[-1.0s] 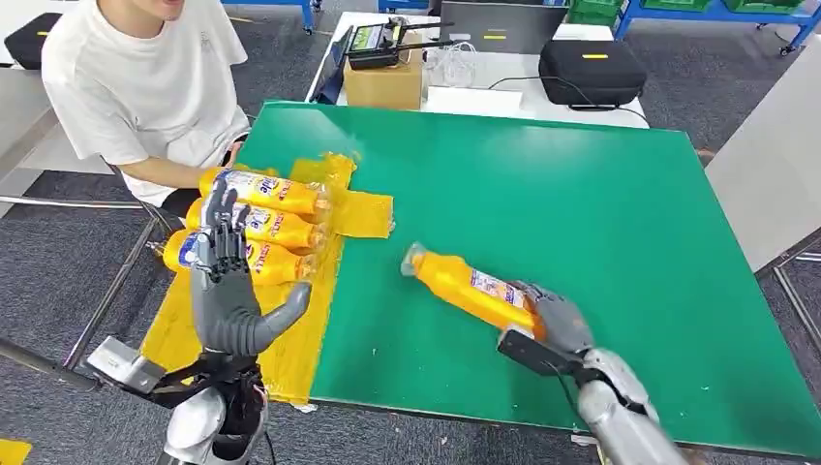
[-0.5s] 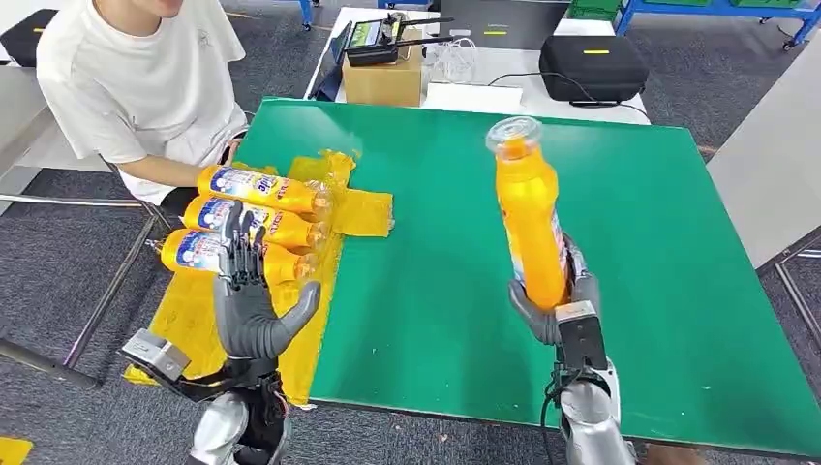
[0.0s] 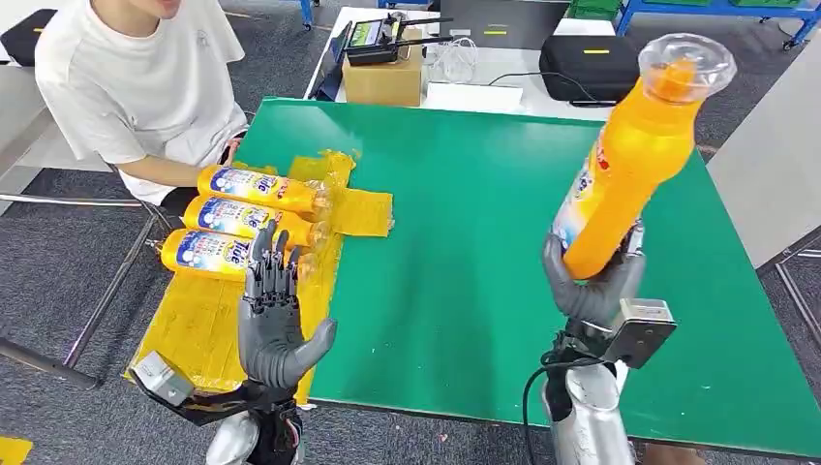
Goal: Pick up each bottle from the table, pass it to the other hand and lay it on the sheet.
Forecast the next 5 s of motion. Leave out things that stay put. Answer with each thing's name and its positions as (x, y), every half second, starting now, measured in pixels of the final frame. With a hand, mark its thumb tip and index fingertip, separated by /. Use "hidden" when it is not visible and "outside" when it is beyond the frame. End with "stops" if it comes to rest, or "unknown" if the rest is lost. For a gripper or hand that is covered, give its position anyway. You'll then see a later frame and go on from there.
orange detergent bottle: (630, 166) (412, 223) (317, 255) (304, 271) (308, 269) (299, 265) (275, 272) (271, 297) (266, 323) (265, 332) (267, 330)
left robot hand: (331, 322)/(296, 249) (346, 310)/(310, 233) (347, 305)/(316, 223) (340, 306)/(317, 217) (349, 295)/(332, 227) (329, 289)/(306, 231) (298, 298)/(277, 242) (285, 320)/(285, 271) (272, 342)/(293, 300) (258, 320)/(263, 279) (243, 270)/(207, 225)
right robot hand: (552, 238)/(629, 213) (417, 290)/(452, 221) (357, 320)/(371, 235) (346, 334)/(355, 253) (348, 334)/(365, 245) (371, 350)/(394, 245) (423, 363)/(434, 256) (450, 355)/(461, 254) (478, 346)/(488, 251) (497, 338)/(521, 247) (510, 328)/(559, 242)
human hand: (239, 140)/(232, 159) (239, 139)/(232, 159) (239, 139)/(232, 159) (239, 139)/(232, 159) (239, 139)/(232, 159) (238, 109)/(237, 122) (247, 68)/(256, 68) (275, 75)/(285, 73) (303, 82)/(313, 78) (314, 82)/(324, 76) (313, 76)/(323, 71)

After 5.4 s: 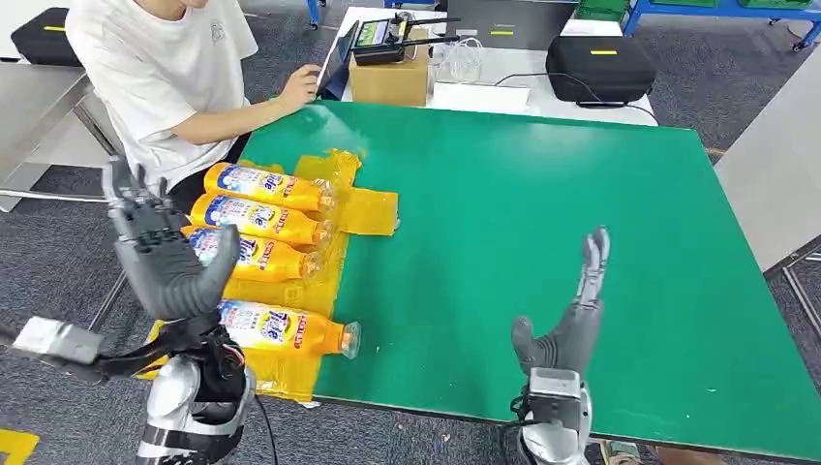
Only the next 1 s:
left robot hand: (231, 230)/(163, 181) (148, 244)/(73, 226) (67, 259)/(0, 276)
right robot hand: (521, 321)/(589, 238) (603, 329)/(711, 302) (694, 339)/(819, 373)

